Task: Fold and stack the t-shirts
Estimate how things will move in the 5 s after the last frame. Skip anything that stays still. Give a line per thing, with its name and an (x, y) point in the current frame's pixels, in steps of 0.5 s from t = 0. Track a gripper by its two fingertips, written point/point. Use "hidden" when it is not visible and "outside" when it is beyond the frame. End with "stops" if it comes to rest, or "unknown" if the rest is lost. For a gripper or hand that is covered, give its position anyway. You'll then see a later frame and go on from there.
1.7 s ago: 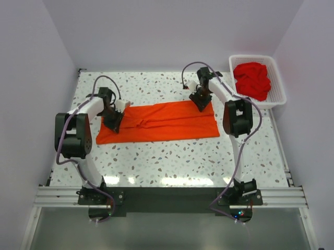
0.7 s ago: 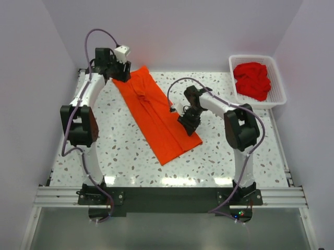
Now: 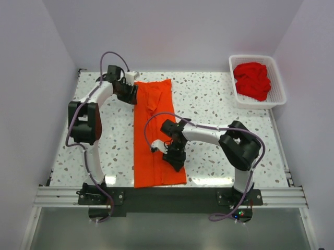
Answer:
orange t-shirt: (157, 134) (157, 137) (157, 137) (160, 130) (162, 121) (162, 117) stops
robot's left gripper: (131, 101)/(137, 104) (138, 106)/(142, 108) (138, 103)/(142, 105) (142, 100)/(145, 101) (145, 91)/(149, 92) (139, 84)/(150, 88) (130, 68)/(141, 84) (143, 151)/(143, 163) (147, 155)/(145, 166) (148, 154)/(147, 163) (147, 158)/(147, 160)
robot's right gripper: (177, 171)/(177, 167) (165, 110)/(166, 109) (163, 107)/(163, 107) (168, 102)/(168, 102) (171, 91)/(171, 91) (165, 89)/(173, 86) (170, 77)/(178, 59) (186, 161)/(184, 151) (184, 159)/(181, 150) (185, 164)/(182, 156) (181, 156)/(181, 156)

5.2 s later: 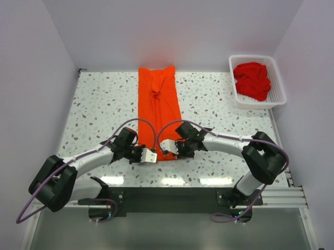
orange t-shirt: (161, 116) (160, 120) (160, 112) (160, 107) (160, 104) (160, 103) stops
robot's left gripper: (146, 159)/(146, 159) (144, 161)/(144, 161) (146, 130)/(146, 130) (146, 111)/(146, 111) (146, 103)/(146, 103) (146, 102)/(146, 102) (143, 97)/(144, 103) (140, 111)/(141, 118) (142, 126)/(143, 132) (142, 129)/(142, 133) (141, 132)/(141, 132)
robot's right gripper: (181, 157)/(181, 157) (180, 159)/(180, 159) (177, 132)/(177, 132) (174, 112)/(174, 112) (174, 107)/(174, 107) (174, 104)/(174, 104) (175, 107)/(176, 99) (175, 119)/(175, 115) (177, 134)/(177, 129) (177, 130)/(177, 129) (177, 131)/(177, 131)

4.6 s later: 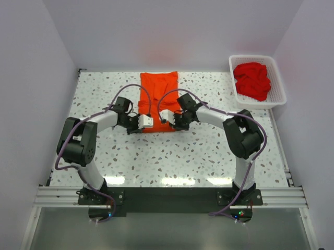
orange t-shirt: (159, 103) (159, 100) (159, 98) (160, 113) (161, 126) (162, 124) (162, 144) (162, 147) stops
robot's left gripper: (142, 131)/(142, 132) (141, 131)/(141, 131) (139, 120)/(139, 120) (137, 134)/(137, 134) (141, 113)/(141, 113) (146, 109)/(146, 109) (144, 134)/(144, 134) (154, 119)/(154, 126) (163, 129)/(162, 136) (163, 134)/(163, 134) (163, 134)/(163, 134)
robot's right gripper: (177, 130)/(177, 130) (178, 130)/(178, 130) (178, 118)/(178, 117) (182, 131)/(182, 131) (181, 114)/(181, 114) (180, 115)/(180, 115) (182, 135)/(182, 135) (177, 116)/(177, 115) (169, 119)/(170, 119) (164, 122)/(165, 122) (161, 134)/(161, 134)

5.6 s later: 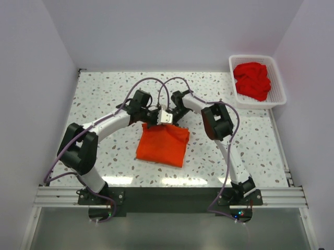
orange t-shirt: (163, 145) (164, 145) (165, 144) (165, 144) (165, 144) (165, 144) (165, 144) (166, 144) (170, 140) (170, 134) (170, 130)
robot's left gripper: (165, 124)/(165, 124) (165, 120)/(164, 127) (157, 119)/(157, 128) (154, 114)/(155, 123) (153, 120)/(153, 127) (152, 122)/(152, 129) (152, 124)/(152, 127) (153, 124)/(153, 124) (155, 120)/(155, 120) (154, 116)/(154, 116) (143, 106)/(148, 111)
robot's right gripper: (163, 138)/(163, 138) (165, 136)/(165, 135) (172, 127)/(175, 123) (187, 127)/(191, 121) (184, 130)/(187, 125) (185, 134)/(188, 129) (187, 135)/(189, 132) (188, 129)/(188, 129) (198, 131)/(198, 131) (196, 121)/(196, 121) (186, 113)/(194, 107)

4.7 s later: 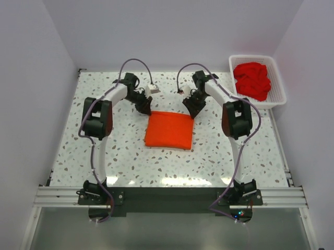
orange t-shirt: (170, 130) (171, 130) (173, 130) (174, 130) (174, 130) (158, 125) (117, 114) (96, 109) (95, 109) (95, 107) (98, 100)
robot's left gripper: (150, 112)/(151, 114) (152, 114)/(157, 117) (159, 139)/(162, 137) (141, 116)/(147, 119) (153, 117)/(164, 123) (166, 124)/(179, 129) (103, 110)/(116, 115) (92, 102)/(101, 111) (87, 121)/(100, 126) (84, 132)/(99, 134) (85, 116)/(99, 119)
robot's right gripper: (192, 118)/(196, 114) (175, 121)/(181, 117) (176, 140)/(181, 142) (182, 124)/(190, 121) (186, 119)/(198, 113) (202, 112)/(217, 107) (200, 110)/(215, 106) (199, 108)/(214, 104) (197, 107)/(212, 103) (197, 107)/(212, 103) (199, 107)/(215, 103)

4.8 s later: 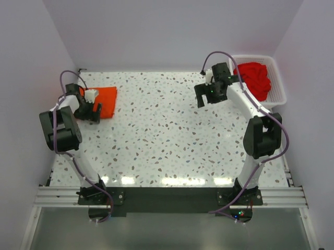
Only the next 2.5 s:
orange t-shirt: (97, 103) (101, 94) (103, 87) (104, 85) stops
robot's left gripper: (84, 119)/(99, 122) (87, 109)/(101, 110) (95, 102)/(109, 101) (97, 100)/(111, 100) (103, 84)/(119, 90) (132, 123)/(144, 133)
robot's right gripper: (199, 107)/(214, 103) (199, 108)/(214, 104) (199, 107)/(214, 103) (199, 107)/(214, 103) (199, 97)/(214, 91) (208, 136)/(221, 128)

